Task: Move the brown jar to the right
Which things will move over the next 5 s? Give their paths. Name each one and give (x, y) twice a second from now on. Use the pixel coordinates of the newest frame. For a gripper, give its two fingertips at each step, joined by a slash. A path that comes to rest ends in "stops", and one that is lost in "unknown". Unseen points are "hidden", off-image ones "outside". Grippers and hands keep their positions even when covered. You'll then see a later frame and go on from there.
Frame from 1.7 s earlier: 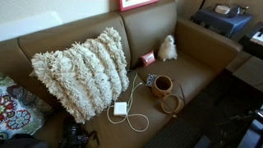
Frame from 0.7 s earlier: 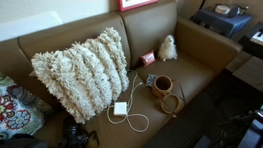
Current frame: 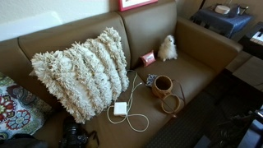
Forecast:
gripper: outside outside outside outside outside outside outside outside outside outside (248, 12)/(230, 14)

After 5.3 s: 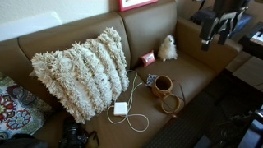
gripper: (219, 45)/(204, 50) (205, 70)/(194, 76) (196, 78)/(188, 85) (189, 81)/(183, 89) (184, 78)/(179, 87) (177, 74)/(172, 82) (177, 74)/(172, 83) (176, 73)/(171, 81) (176, 72)/(171, 81) (174, 72)/(169, 81) (170, 69)/(165, 77)

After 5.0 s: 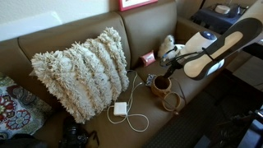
gripper: (170, 69)/(165, 77) (173, 70)/(167, 78) (172, 72)/(168, 80) (175, 77)/(171, 85) (172, 77)/(167, 84) (171, 77)/(163, 83) (171, 77)/(163, 83) (171, 77)/(163, 83) (173, 78)/(165, 83) (173, 81)/(165, 86) (169, 82)/(166, 84)

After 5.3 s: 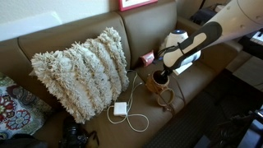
brown woven jar with lid and strap: (161, 87) (161, 71) (171, 53) (186, 41) (188, 54) (188, 67) (187, 73) (187, 76) stops
gripper: (166, 79)/(164, 80) (164, 63)/(162, 64) (176, 44)/(173, 45) (205, 32)/(201, 32) (204, 48)/(201, 49) (197, 64)/(194, 64) (195, 72)/(192, 72) (196, 69)/(188, 69) (193, 56)/(184, 58) (191, 42)/(182, 44) (190, 35)/(181, 39)

